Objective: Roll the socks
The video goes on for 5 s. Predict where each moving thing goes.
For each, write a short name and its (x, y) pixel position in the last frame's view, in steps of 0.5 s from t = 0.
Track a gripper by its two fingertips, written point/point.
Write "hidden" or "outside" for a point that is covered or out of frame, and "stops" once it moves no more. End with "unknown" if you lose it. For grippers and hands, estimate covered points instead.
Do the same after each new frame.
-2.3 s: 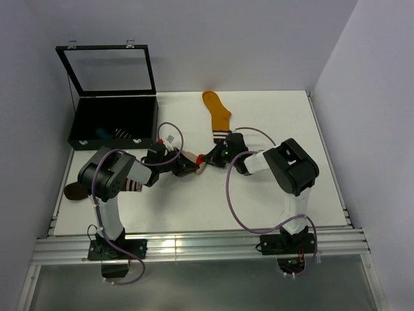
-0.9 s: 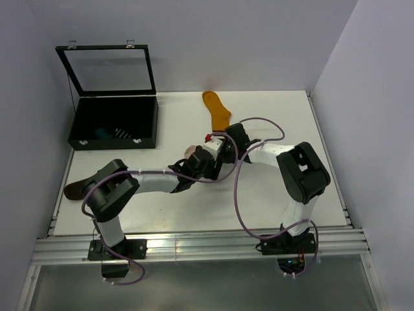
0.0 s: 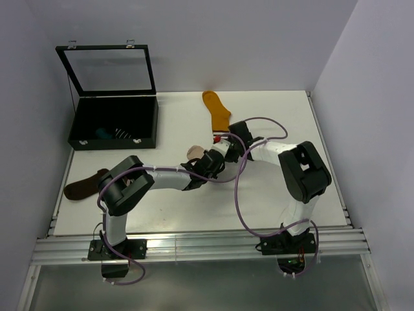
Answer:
robot's left gripper: (215, 164)/(215, 165) (208, 161)/(208, 161) (200, 161)/(200, 161) (200, 161)/(200, 161) (203, 161)/(203, 161) (200, 162)/(208, 160) (205, 158)/(220, 163) (205, 162)/(217, 169) (213, 164)/(214, 165) (211, 162)/(211, 162) (204, 159)/(204, 159)
robot's right gripper: (218, 158)/(218, 158) (213, 147)/(222, 153) (209, 147)/(218, 155) (205, 153)/(214, 160) (203, 152)/(208, 156) (209, 156)/(210, 156) (213, 158)/(214, 158) (214, 159)/(215, 160) (215, 158)/(216, 159) (215, 153)/(221, 157) (212, 147)/(220, 154)

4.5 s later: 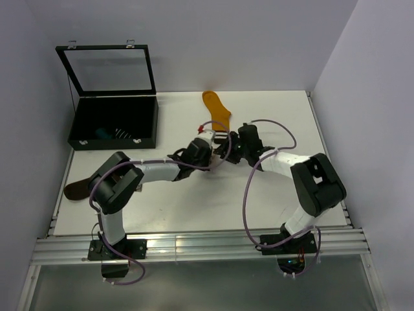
robot's left gripper: (210, 161)/(210, 161) (204, 159)/(204, 159) (204, 161)/(204, 161) (206, 161)/(206, 161) (201, 163)/(210, 160) (206, 158)/(219, 162) (206, 161)/(217, 167) (211, 165)/(213, 166) (211, 162)/(211, 162) (205, 159)/(205, 159) (205, 161)/(205, 161)
robot's right gripper: (215, 151)/(222, 156) (212, 148)/(220, 154) (207, 153)/(215, 160) (205, 152)/(211, 157) (210, 155)/(210, 155) (212, 157)/(213, 157) (212, 158)/(213, 159) (212, 158)/(214, 159) (212, 150)/(222, 157) (212, 148)/(221, 156) (207, 150)/(217, 157)

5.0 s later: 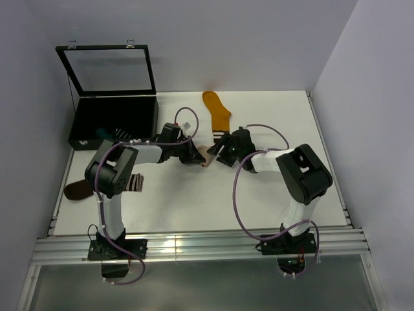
robot's left gripper: (205, 161)/(205, 161) (207, 161)/(208, 161) (199, 164)/(211, 164) (205, 157)/(218, 163) (208, 163)/(216, 168) (211, 163)/(219, 167) (214, 163)/(216, 164) (213, 160)/(215, 160) (208, 159)/(209, 159) stops
robot's right gripper: (208, 150)/(217, 158) (209, 152)/(212, 154) (211, 155)/(213, 156) (211, 160)/(213, 161) (210, 162)/(212, 163) (211, 161)/(213, 163) (213, 160)/(215, 161) (215, 150)/(223, 156) (215, 150)/(223, 156) (210, 153)/(218, 160) (208, 150)/(216, 158)

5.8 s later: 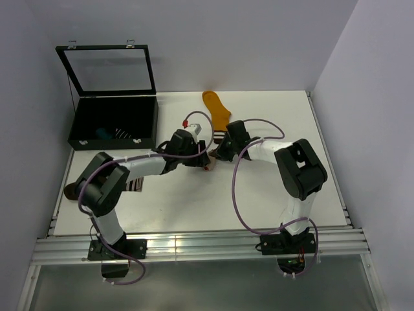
robot's left gripper: (199, 160)/(210, 161) (203, 158)/(218, 165) (207, 160)/(220, 168) (208, 159)/(219, 166) (207, 162)/(212, 164) (206, 160)/(210, 161) (204, 161)/(208, 162) (204, 162)/(208, 163) (205, 164)/(209, 165) stops
robot's right gripper: (213, 155)/(214, 156) (212, 155)/(214, 156) (212, 156)/(214, 157) (214, 154)/(216, 156) (214, 154)/(216, 155) (215, 147)/(223, 153) (216, 149)/(226, 157) (210, 147)/(219, 156) (207, 147)/(216, 156) (210, 152)/(211, 153) (210, 152)/(212, 154)

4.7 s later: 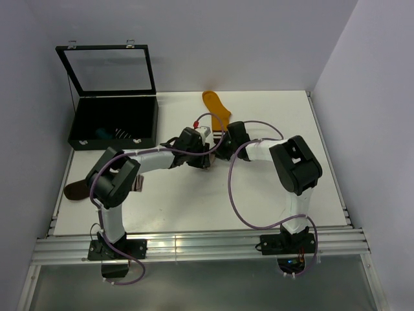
beige sock with red trim: (211, 160) (211, 160) (211, 160) hidden hidden hidden (145, 118) (146, 122) (147, 129) (147, 131) (145, 134)
robot's left gripper: (204, 164)/(210, 165) (196, 159)/(210, 162) (200, 160)/(212, 164) (205, 161)/(212, 164) (205, 163)/(208, 164) (191, 152)/(195, 153) (154, 120)/(158, 118) (142, 118)/(145, 116) (145, 127)/(148, 125) (144, 129)/(147, 127) (141, 132)/(144, 130)
robot's right gripper: (210, 152)/(211, 153) (210, 153)/(212, 154) (210, 153)/(212, 155) (209, 153)/(211, 155) (208, 151)/(215, 157) (226, 143)/(238, 151) (234, 146)/(249, 152) (234, 154)/(250, 159) (236, 155)/(251, 160) (236, 157)/(251, 163) (236, 158)/(251, 164)

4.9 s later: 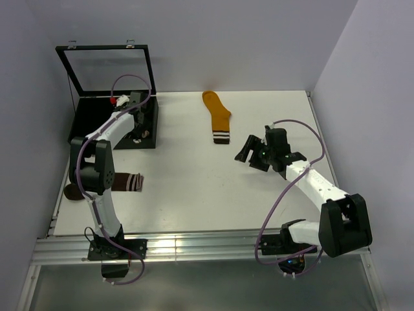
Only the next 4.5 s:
robot's left gripper: (142, 133)/(145, 130) (142, 131)/(145, 129) (145, 136)/(148, 133) (145, 136)/(148, 133) (143, 136)/(149, 130) (139, 137)/(148, 128) (137, 134)/(144, 127) (139, 138)/(144, 133) (139, 138)/(146, 132) (120, 120)/(136, 107)
robot's right gripper: (236, 158)/(251, 164) (237, 158)/(251, 165) (237, 160)/(251, 166) (237, 160)/(251, 166) (236, 160)/(250, 167) (237, 161)/(250, 168) (237, 161)/(250, 167) (236, 161)/(250, 167) (237, 161)/(251, 167) (245, 155)/(260, 161)

